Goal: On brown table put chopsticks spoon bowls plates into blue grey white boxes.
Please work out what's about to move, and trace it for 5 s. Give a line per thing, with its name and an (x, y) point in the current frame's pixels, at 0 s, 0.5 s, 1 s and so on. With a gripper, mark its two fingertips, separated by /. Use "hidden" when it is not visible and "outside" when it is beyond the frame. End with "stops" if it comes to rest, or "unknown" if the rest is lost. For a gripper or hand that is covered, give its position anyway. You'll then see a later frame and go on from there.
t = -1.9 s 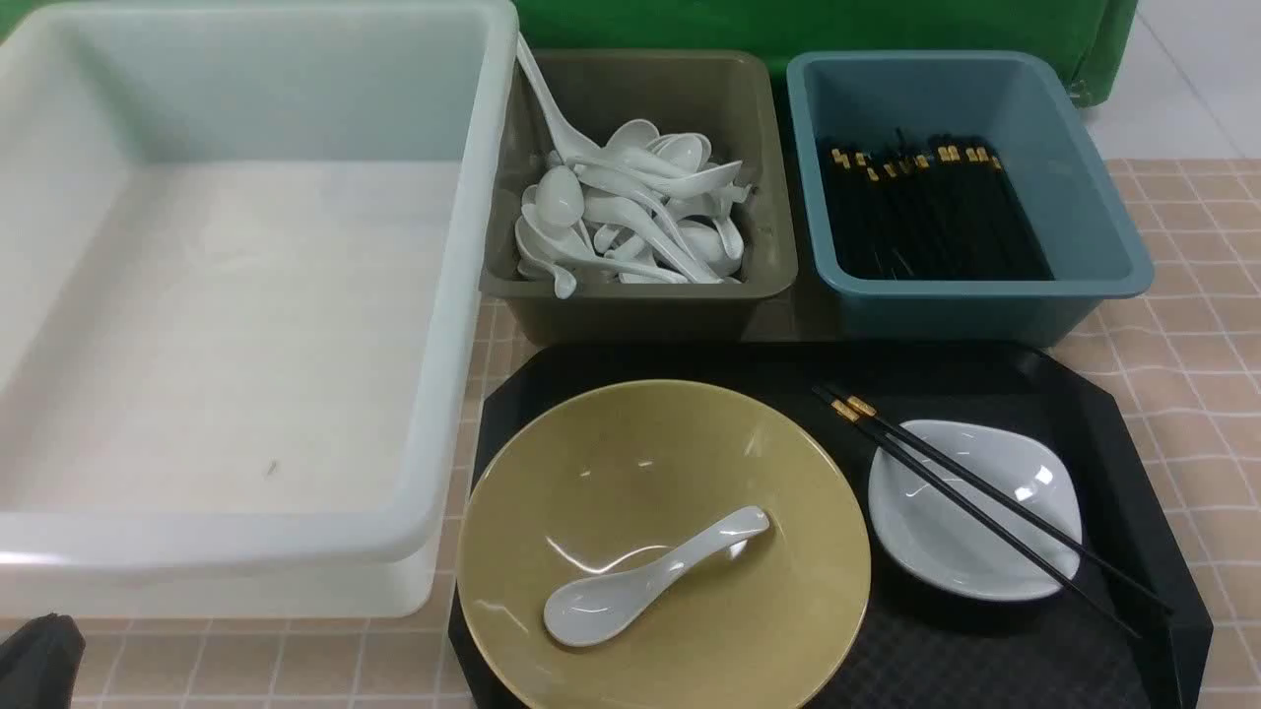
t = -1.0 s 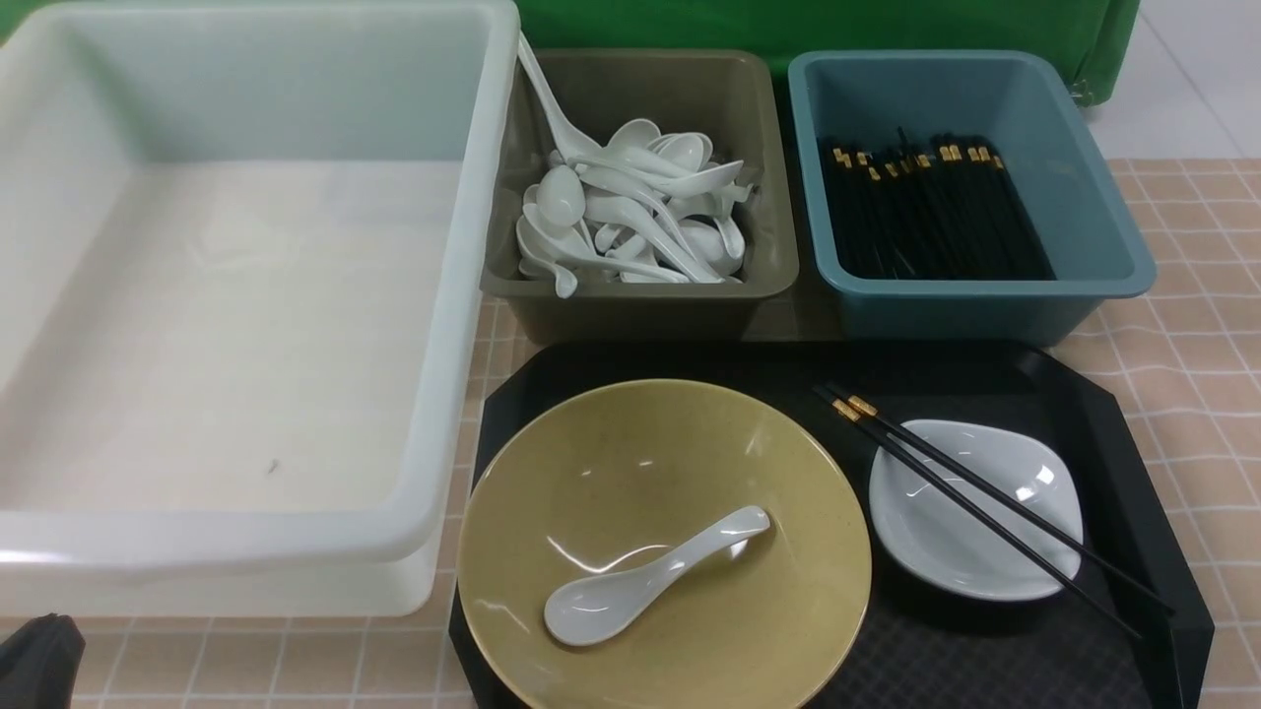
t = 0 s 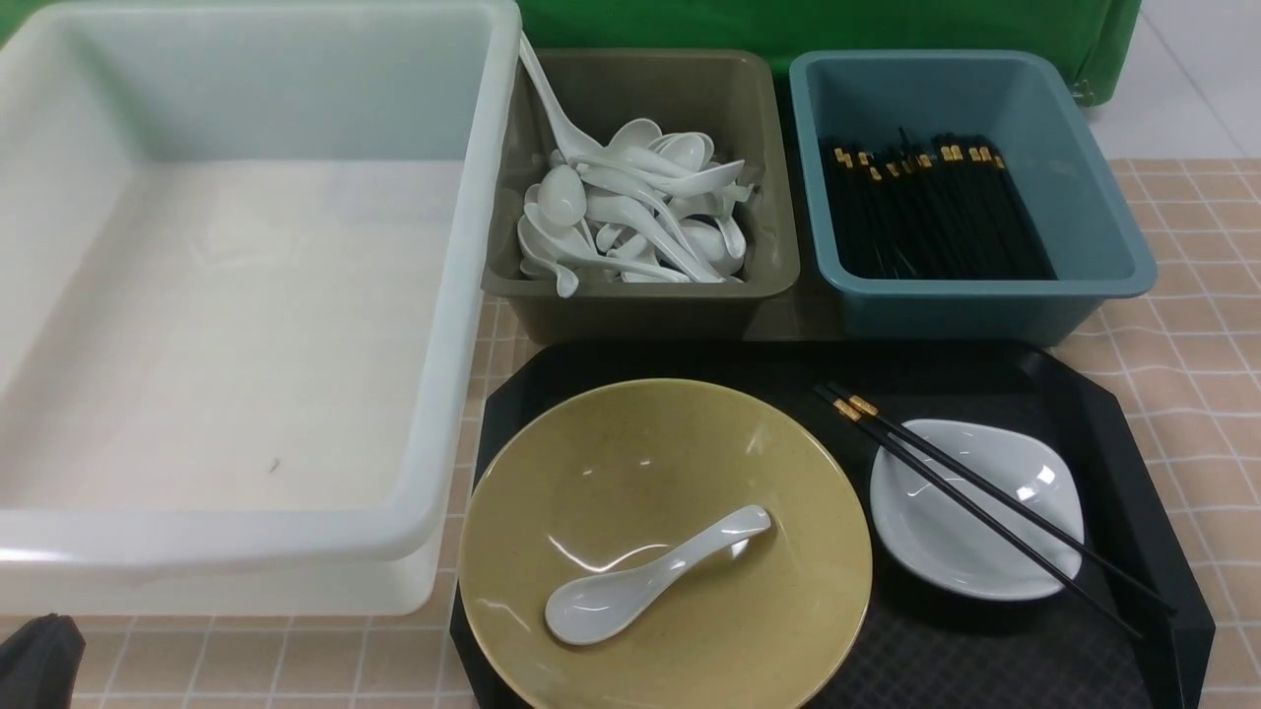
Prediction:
robot's left gripper: (73, 640)/(73, 640) (73, 640)/(73, 640) (73, 640)/(73, 640) (64, 640)/(64, 640) (71, 599)/(71, 598) (74, 567)/(74, 567) (4, 524)/(4, 524) (53, 466)/(53, 466) (285, 440)/(285, 441) (573, 409)/(573, 409) (563, 401)/(563, 401)
robot's right gripper: outside outside outside outside outside outside outside outside (1102, 530)/(1106, 525) (971, 466)/(988, 445) (953, 503)/(998, 448)

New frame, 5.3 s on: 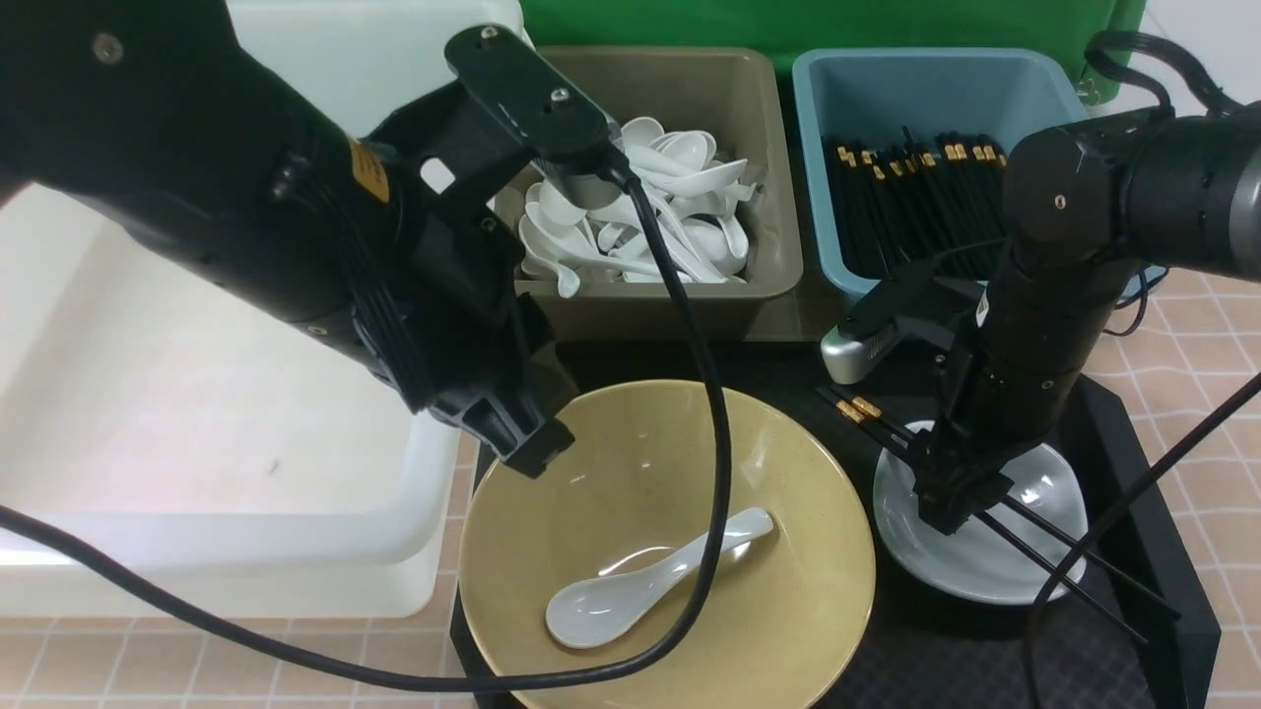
pair of black chopsticks: (989, 504) (1009, 450) (1028, 396) (994, 139) (950, 117) hidden hidden hidden (942, 213) stops
white soup spoon: (650, 581) (650, 581) (650, 581) (650, 581) (650, 581) (650, 581) (650, 581) (650, 581) (650, 581) (647, 551) (643, 235)
robot's left gripper: (554, 395)/(554, 395) (550, 393)/(550, 394) (582, 360)/(582, 360) (722, 130)/(722, 130) (728, 40)/(728, 40) outside (343, 369)/(343, 369) (286, 510)/(287, 510) (306, 572)/(306, 572) (307, 598)/(307, 598) (236, 392)/(237, 393)
robot's right gripper: (937, 523)/(977, 474) (951, 510)/(964, 495) (982, 384)/(998, 368) (979, 36)/(1002, 33) (929, 77)/(954, 77) (936, 112)/(995, 98) (700, 231)/(729, 182) (748, 617)/(729, 549) (700, 590)/(672, 519) (710, 571)/(700, 549) (691, 296)/(692, 271)

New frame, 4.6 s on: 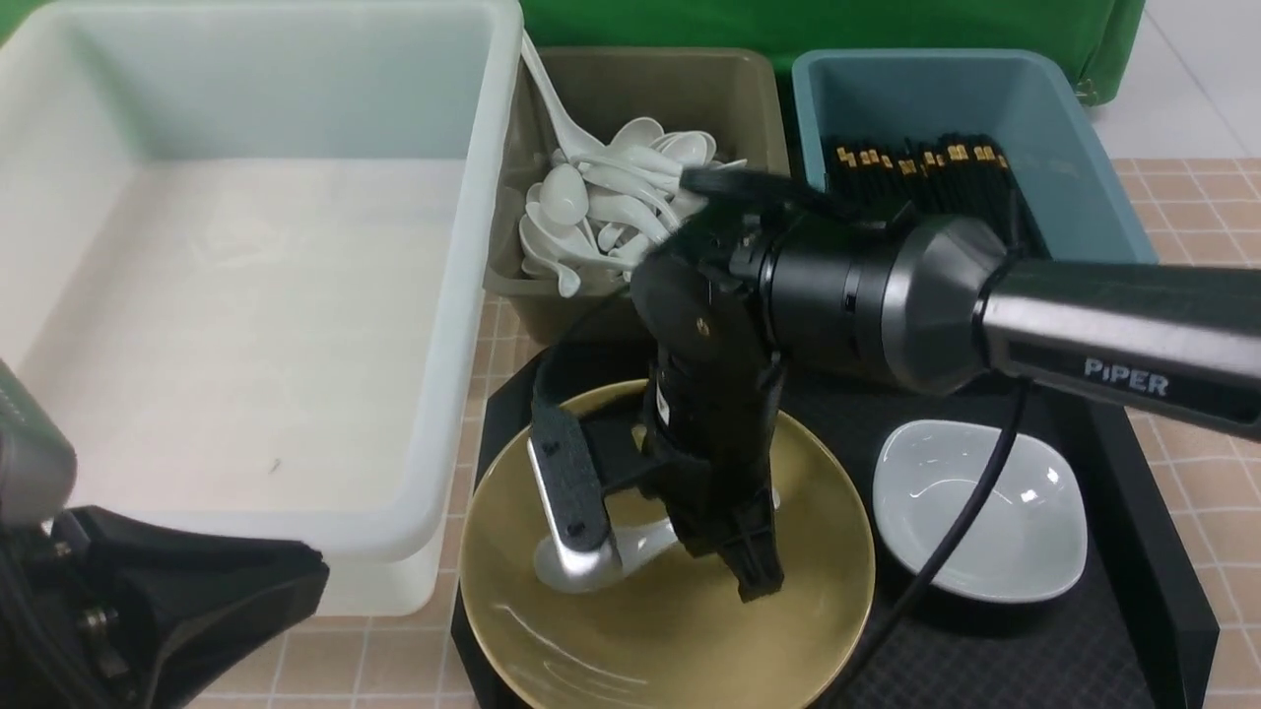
white soup spoon: (646, 544) (642, 158) (674, 75) (684, 179) (686, 209) (686, 209) (686, 209) (686, 209) (686, 209) hidden hidden
large yellow bowl: (666, 549) (666, 549) (666, 549) (666, 549) (666, 549) (666, 549) (666, 549) (676, 556) (725, 526) (668, 233) (169, 106)
robot's left gripper: (310, 585)/(310, 585) (232, 354)/(232, 354) (398, 220)/(399, 220) (441, 291)/(442, 291) (546, 259)/(547, 260) (596, 337)/(637, 384) (598, 373)/(653, 431) (612, 420)/(647, 456) (647, 437)/(648, 438) (573, 171)/(574, 171) outside
robot's right gripper: (708, 554)/(699, 531) (698, 228)/(703, 203) (698, 117)/(715, 104) (676, 157)/(737, 119) outside (1080, 213)/(1120, 177) (1105, 298)/(1138, 266) (1105, 298)/(1139, 266) (1109, 293)/(1127, 274) (803, 262)/(806, 254) (503, 205)/(506, 195)

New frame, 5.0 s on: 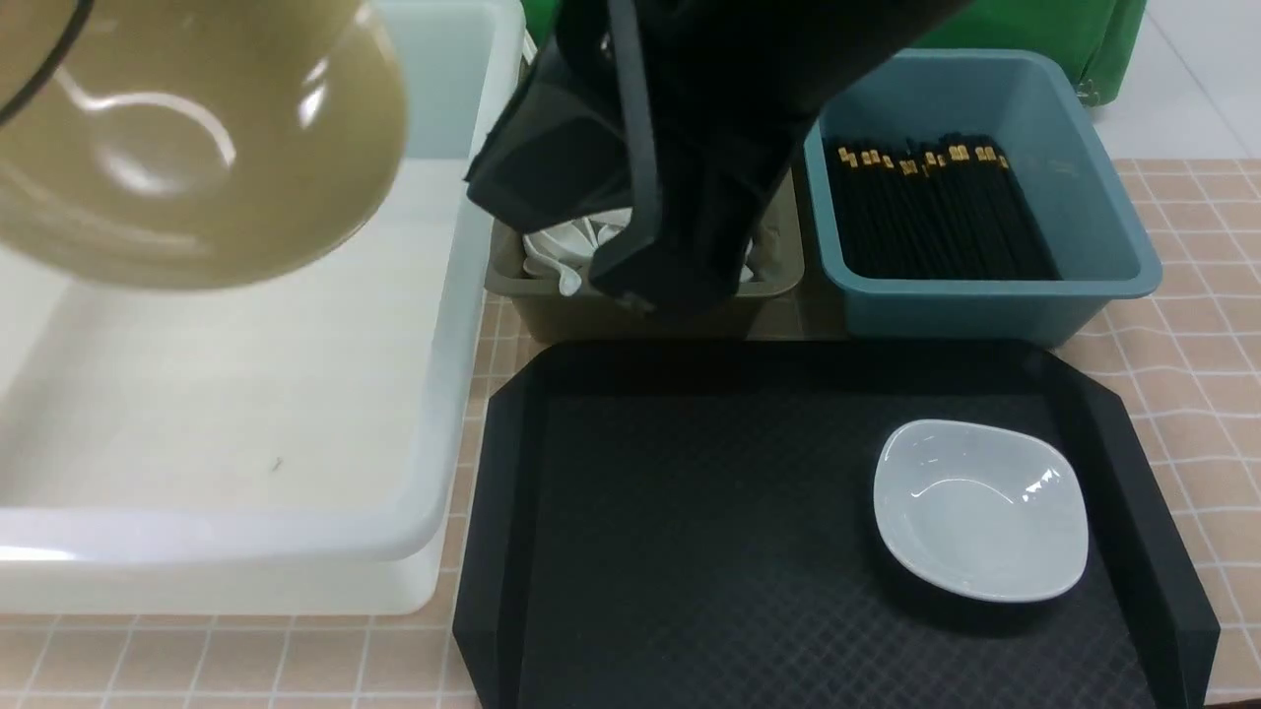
large yellow bowl: (169, 106) (95, 333) (103, 372) (83, 386) stops
small white dish: (979, 510) (979, 510) (979, 510) (979, 510) (979, 510) (979, 510) (979, 510) (979, 510) (891, 332) (804, 154) (659, 164)
robot's left gripper: outside outside outside outside (186, 119)/(282, 111) (784, 370)/(861, 409) (881, 394)/(950, 430) (879, 445)/(944, 477) (931, 453)/(939, 456) (801, 122)/(802, 123) outside
robot's right gripper: (503, 205)/(506, 195) (496, 238)/(499, 228) (489, 257)/(492, 246) (492, 256)/(494, 244) (716, 152)/(721, 143) outside outside outside outside (1178, 394)/(1184, 385) (603, 284)/(607, 273)

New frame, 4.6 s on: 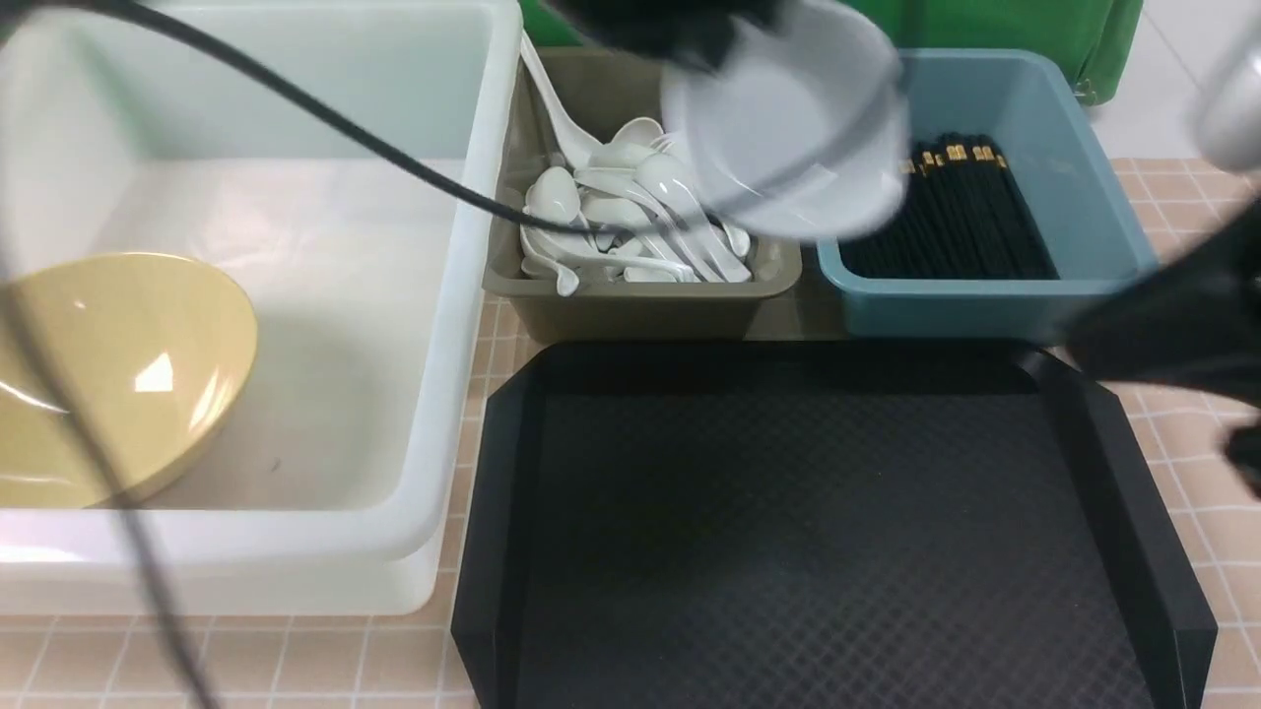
small white dish: (786, 118) (627, 175) (468, 232) (372, 267) (371, 271) stops
robot's left gripper: (717, 51)/(718, 51) outside (296, 164)/(297, 164) (289, 240)/(332, 239) outside (129, 35)/(129, 35) (60, 406)/(60, 406) (4, 553)/(5, 554) (33, 589)/(34, 590) (43, 600)/(44, 601) (44, 601)/(45, 601)
robot's right gripper: (1092, 362)/(1098, 353) (565, 272)/(569, 260) (551, 217)/(555, 204) (580, 225)/(584, 210) (615, 215)/(620, 199) (774, 100)/(785, 79) (959, 130)/(976, 101) (1240, 228)/(1257, 193) (1252, 245)/outside (1248, 256)/outside outside

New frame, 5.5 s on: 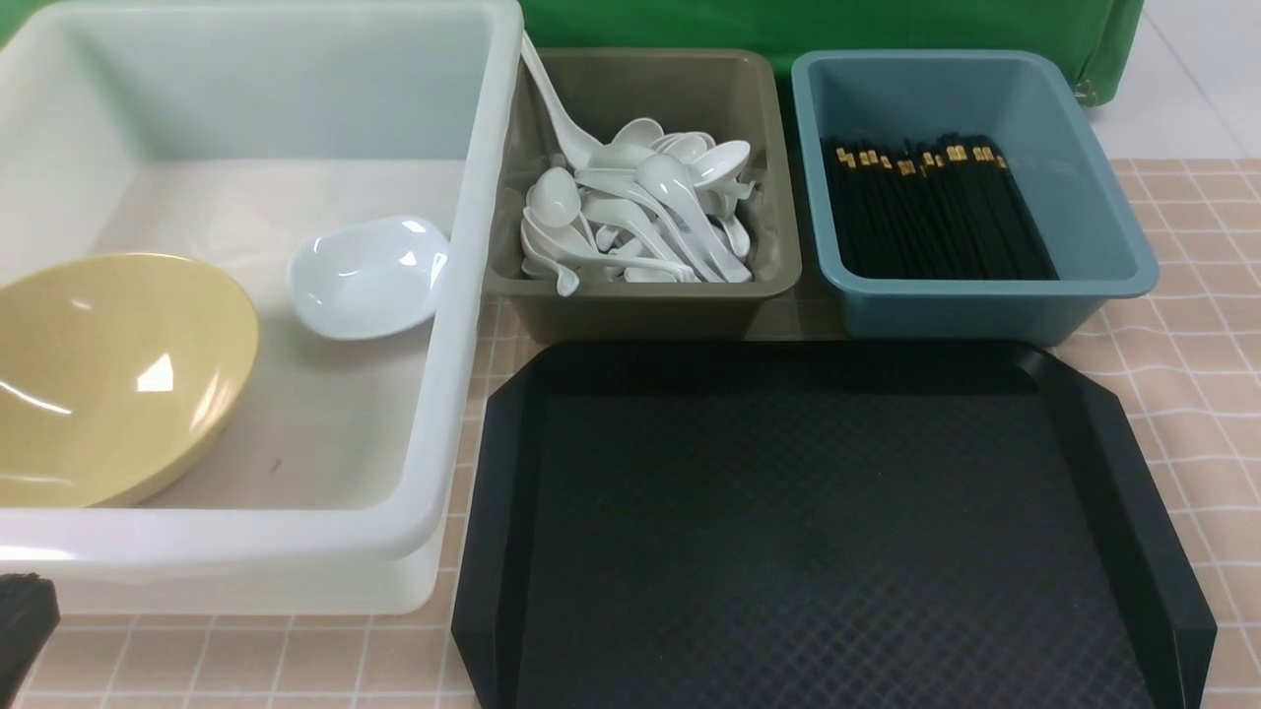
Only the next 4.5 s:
robot's left gripper: (44, 601)/(45, 601) (48, 603)/(49, 604) (48, 603)/(49, 604) (45, 593)/(46, 593) (54, 585)/(54, 585) (91, 637)/(92, 637) stops

